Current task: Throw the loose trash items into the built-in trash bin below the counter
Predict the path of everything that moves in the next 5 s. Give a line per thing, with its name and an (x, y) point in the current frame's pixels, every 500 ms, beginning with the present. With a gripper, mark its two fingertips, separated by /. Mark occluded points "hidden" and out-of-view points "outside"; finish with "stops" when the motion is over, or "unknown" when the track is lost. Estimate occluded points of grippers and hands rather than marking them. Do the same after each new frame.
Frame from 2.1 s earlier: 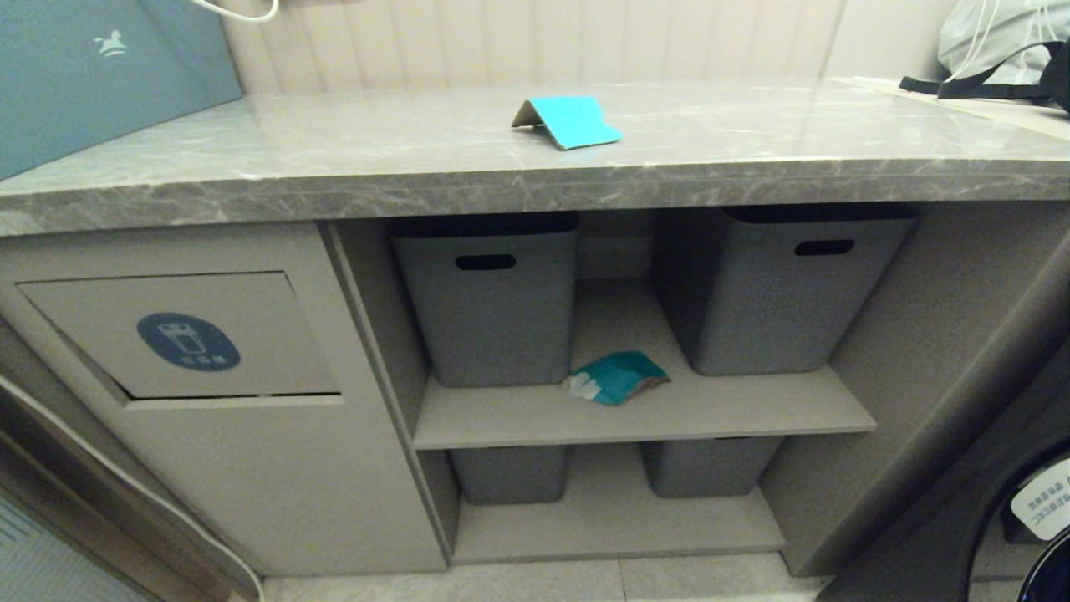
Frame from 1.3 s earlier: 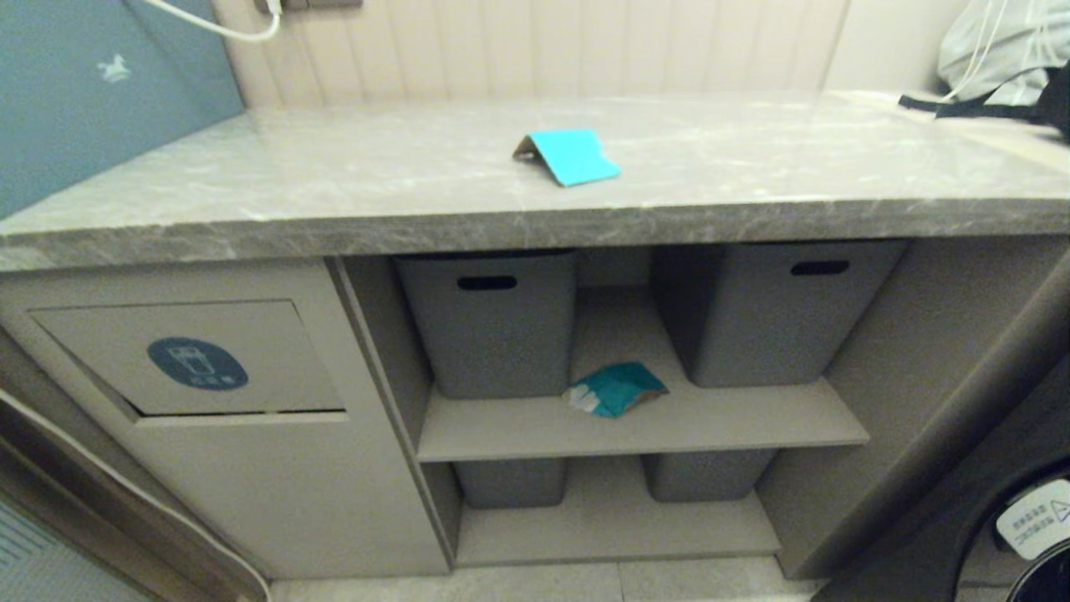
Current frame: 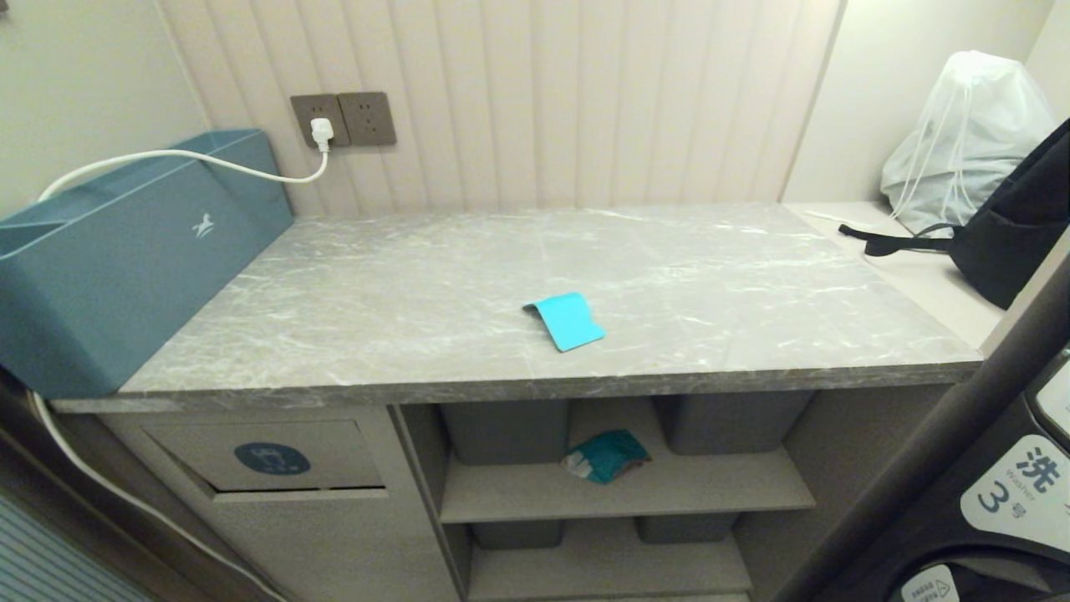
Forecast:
folded blue cardboard piece: (565, 321) (565, 322) (565, 323) (565, 323) (565, 323) (565, 323) (565, 323) (555, 280) (451, 249) (204, 331) (49, 443)
robot's left gripper: outside outside (212, 287)/(192, 207) (497, 270)/(521, 175) (529, 308)/(567, 240) (543, 315)/(582, 253) (557, 307)/(588, 257) (571, 280)/(573, 277) (483, 187)/(486, 184) (152, 294)/(156, 292) (54, 412)/(60, 410)

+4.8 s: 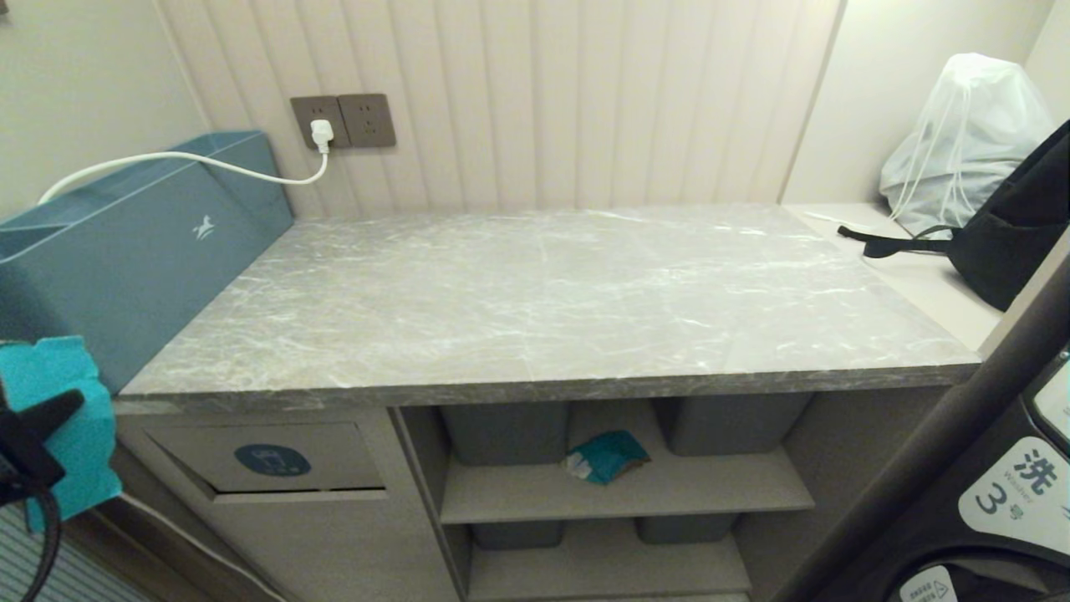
folded blue cardboard piece: (50, 428) (48, 464) (74, 489) (128, 472) (167, 414) (215, 369) (254, 350) (273, 336) hidden hidden hidden
torn blue and white cardboard piece: (607, 456) (609, 438) (611, 414) (614, 391) (615, 378) stops
trash bin flap with blue label: (264, 456) (244, 429) (220, 394) (196, 357) (181, 334) (182, 331) (187, 319) (191, 301) (191, 295) stops
robot's left gripper: (66, 384)/(71, 382) (60, 426)/(65, 425) (61, 451)/(65, 447) (105, 445)/(106, 440) (127, 386)/(127, 382) (196, 354)/(195, 351) (237, 337)/(237, 334) (265, 325)/(262, 311) (274, 342)/(263, 295) (259, 357)/(247, 296) (219, 367)/(205, 298)

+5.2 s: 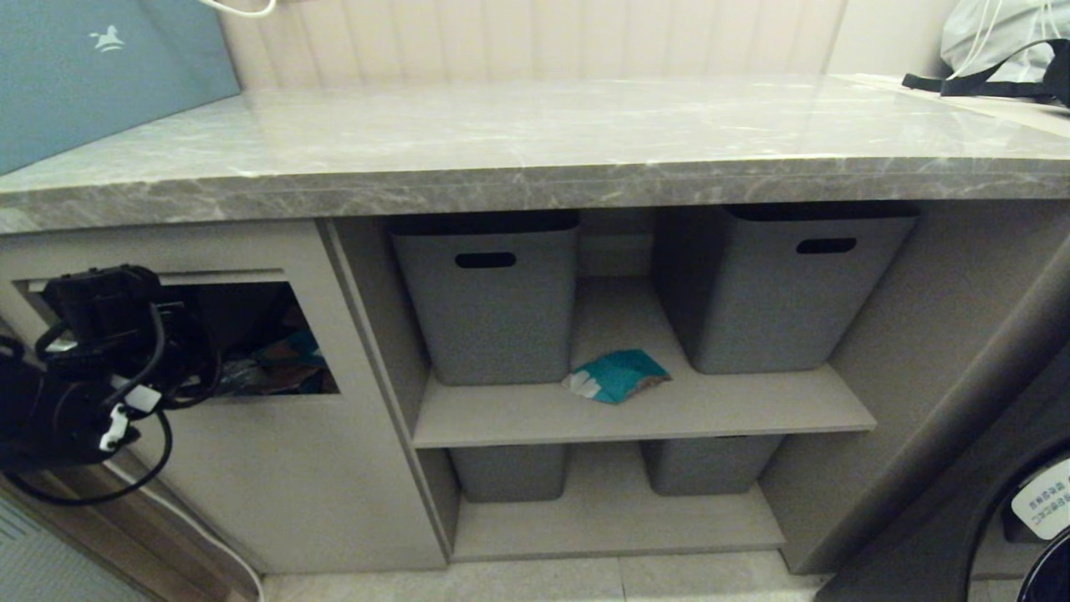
trash bin flap with blue label: (191, 291) (186, 313) (181, 334) stops
robot's left gripper: (211, 350)/(196, 279) (200, 375)/(195, 301) (172, 416)/(170, 335) (127, 474)/(139, 379) (181, 500)/(240, 504) (100, 589)/outside outside outside outside stops
robot's right gripper: outside outside outside outside outside outside outside outside outside outside (1033, 463)/(1035, 464)

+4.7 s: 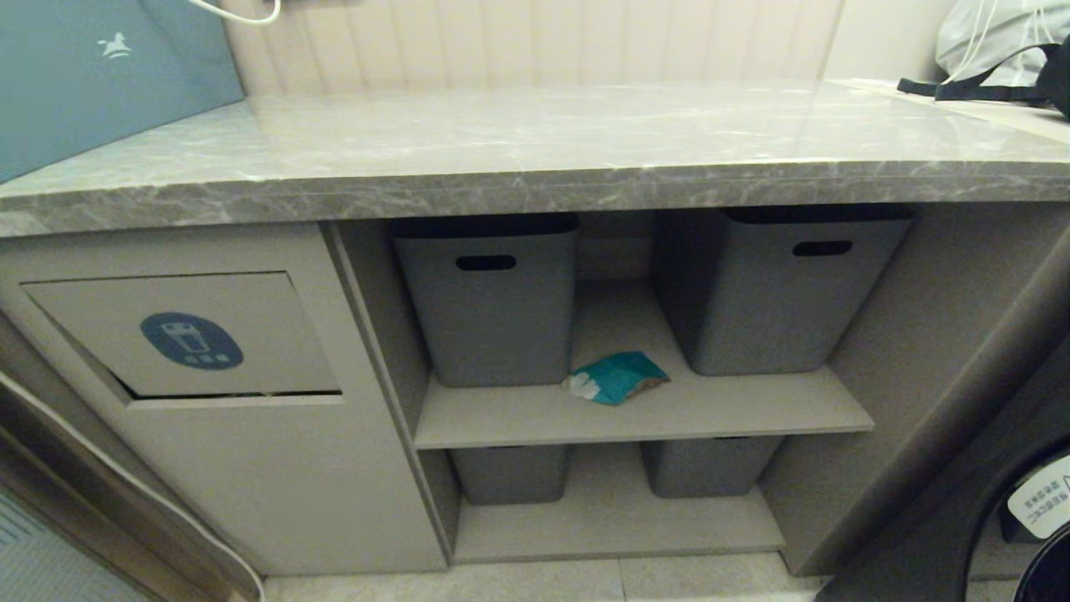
robot's right gripper: outside (907, 435)/(908, 437) (784, 405)/(784, 407) (706, 391)/(706, 393) (666, 371)/(681, 403) (635, 346)/(658, 389) (621, 350)/(650, 397) (610, 345)/(640, 393) (604, 342)/(634, 389) stops

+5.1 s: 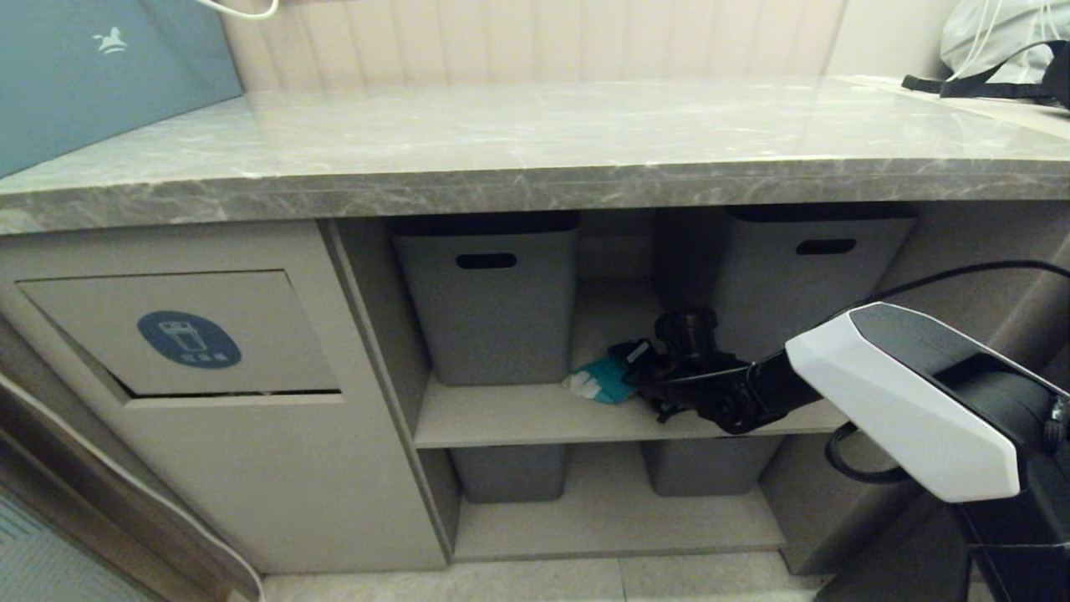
torn blue and white cardboard piece: (615, 378) (612, 373) (621, 374) (624, 381) (599, 410) (567, 433) (554, 425) (541, 417) (544, 402) (542, 390) (534, 402)
robot's left gripper: outside outside outside outside outside outside outside (309, 411)/(295, 388) (477, 406)/(505, 355) (477, 411)/(515, 360) (497, 394)/(538, 344)
robot's right gripper: (605, 348)/(630, 386) (617, 368)/(618, 369) (630, 365)/(631, 367) (652, 396)/(653, 398) (612, 411)/(612, 413) (593, 467)/(593, 468) (579, 463)/(580, 465) (562, 434)/(563, 436) (553, 402)/(554, 404) (560, 395)/(560, 397) (557, 411)/(558, 413)

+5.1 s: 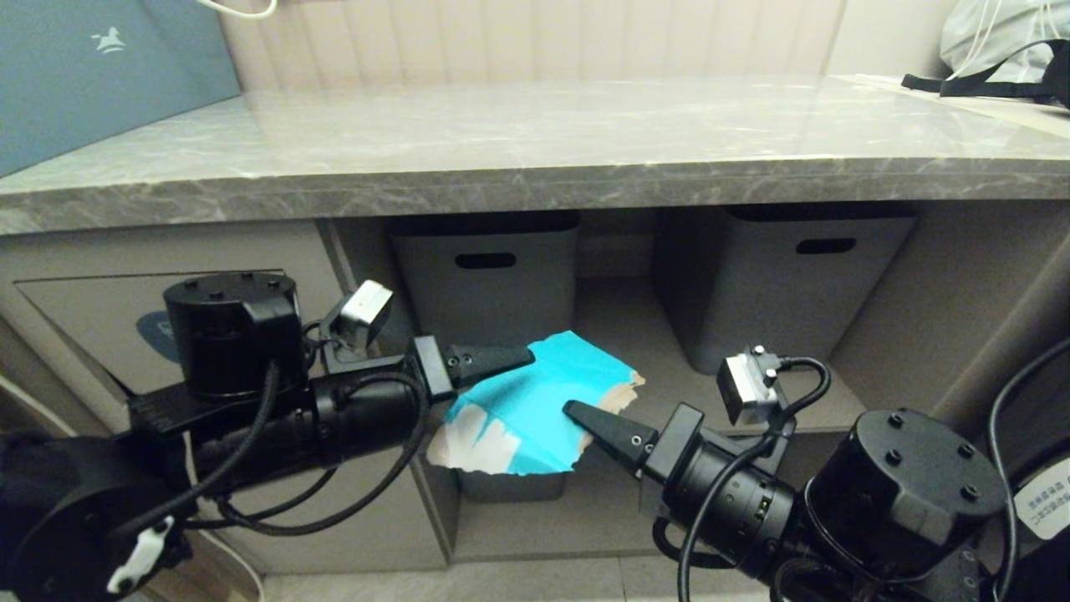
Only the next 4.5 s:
torn blue and white cardboard piece: (533, 406) (538, 411) (527, 429) (498, 434) (425, 477) (382, 500) (361, 512) (324, 506) (240, 526) (218, 570)
robot's left gripper: (504, 388)/(537, 348) (532, 378)/(534, 376) (524, 381)/(526, 378) (489, 391)/(492, 389) (413, 432)/(416, 430) (362, 447)/(364, 445) (343, 459)/(345, 457) (312, 448)/(314, 446) (206, 486)/(209, 485) (166, 564)/(170, 564)
robot's right gripper: (558, 413)/(558, 415) (557, 415)/(557, 417) (553, 403)/(565, 434) (613, 473)/(626, 492) (745, 457)/(747, 458) (987, 382)/(990, 384) (998, 433)/(1002, 434) outside outside outside

